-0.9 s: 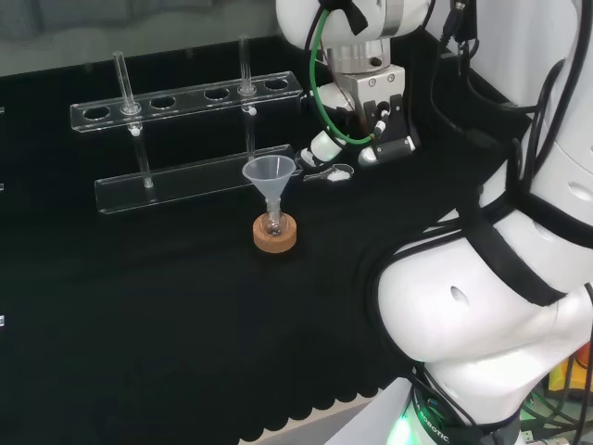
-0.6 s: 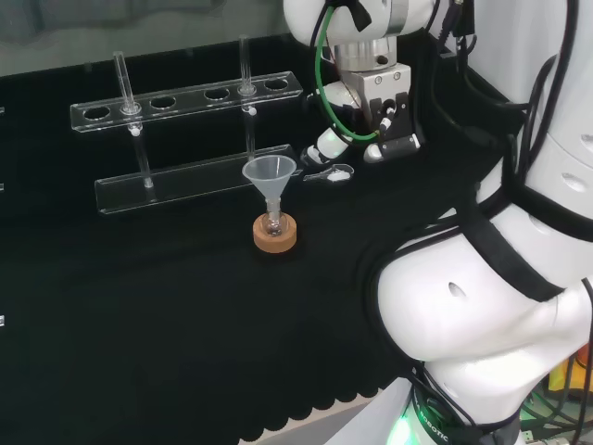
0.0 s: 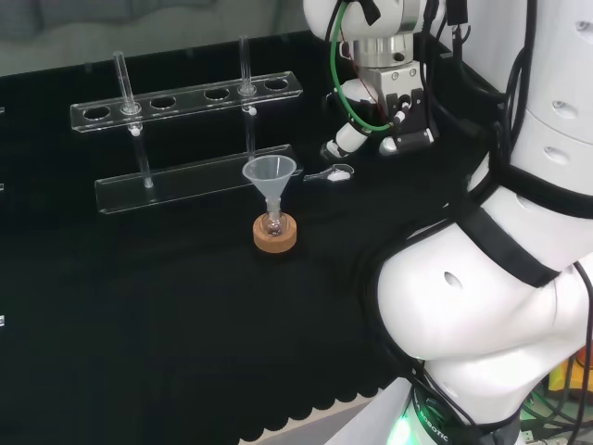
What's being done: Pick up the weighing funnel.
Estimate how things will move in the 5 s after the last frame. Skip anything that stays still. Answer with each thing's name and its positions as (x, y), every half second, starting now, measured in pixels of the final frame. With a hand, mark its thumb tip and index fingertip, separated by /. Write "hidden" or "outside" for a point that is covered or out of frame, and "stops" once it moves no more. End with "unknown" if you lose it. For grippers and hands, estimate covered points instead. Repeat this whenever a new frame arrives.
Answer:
five-fingered robot hand: (329, 105)/(327, 153) (332, 111)/(332, 155) (330, 127)/(332, 162) (330, 140)/(333, 170) (332, 147)/(336, 176) (333, 150)/(339, 179) (334, 153)/(341, 180) (336, 156)/(342, 183) (336, 158)/(342, 184) stops

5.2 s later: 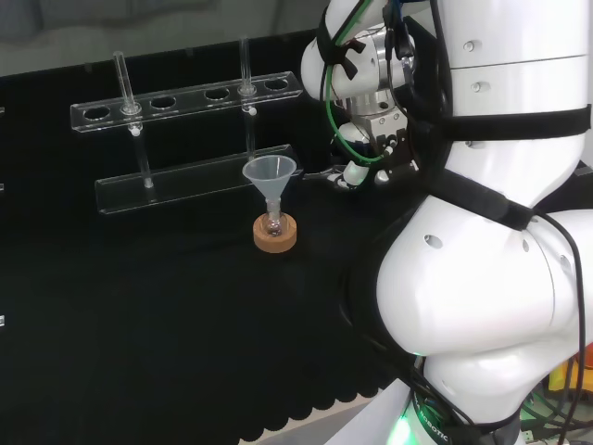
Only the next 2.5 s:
glass weighing funnel with white powder: (333, 173) (333, 173) (333, 173) (334, 170) (344, 161) (351, 149)
five-fingered robot hand: (338, 163)/(342, 185) (339, 164)/(343, 186) (340, 164)/(344, 186) (342, 160)/(346, 182) (353, 151)/(356, 173) (362, 139)/(364, 163)

